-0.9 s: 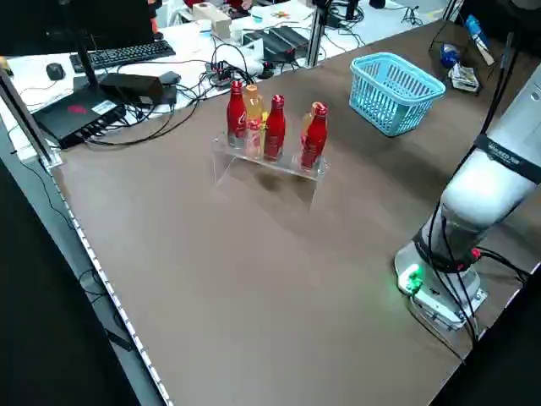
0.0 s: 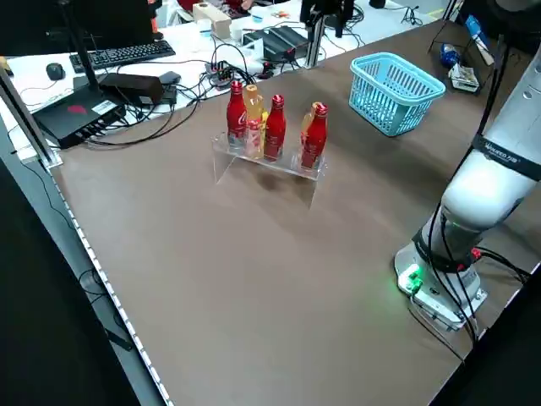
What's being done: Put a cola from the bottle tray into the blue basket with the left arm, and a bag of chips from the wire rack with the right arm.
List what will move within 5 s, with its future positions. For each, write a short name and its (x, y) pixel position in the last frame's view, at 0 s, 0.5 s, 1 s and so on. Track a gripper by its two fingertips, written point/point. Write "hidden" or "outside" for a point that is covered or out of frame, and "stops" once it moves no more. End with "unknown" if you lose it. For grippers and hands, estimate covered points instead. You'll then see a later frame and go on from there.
red cola bottle: (275, 130) (275, 130) (275, 130) (275, 130) (275, 130) (275, 130) (275, 130) (275, 130) (275, 130) (275, 129) (275, 104)
left gripper: (310, 40)/(339, 36) (285, 57)/(319, 55) (275, 72)/(311, 72) (270, 88)/(305, 87) (264, 104)/(299, 103) (265, 107)/(295, 106) (266, 108)/(290, 107) (268, 109)/(287, 108) (271, 109)/(285, 108) (271, 108)/(286, 107) (272, 79)/(286, 78)

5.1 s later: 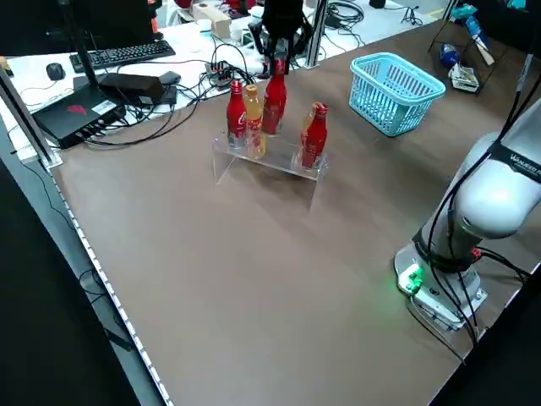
red cola bottle: (275, 100) (302, 81) (329, 62) (356, 44) (378, 46) (392, 59) (406, 73) (407, 83) (405, 93) (403, 101) (403, 101)
left gripper: (272, 74)/(287, 74) (302, 54)/(315, 54) (331, 33)/(344, 34) (360, 15)/(372, 15) (381, 17)/(391, 19) (396, 33)/(404, 35) (411, 49)/(416, 50) (410, 61)/(415, 58) (407, 72)/(411, 65) (398, 76)/(403, 67) (365, 52)/(379, 49)

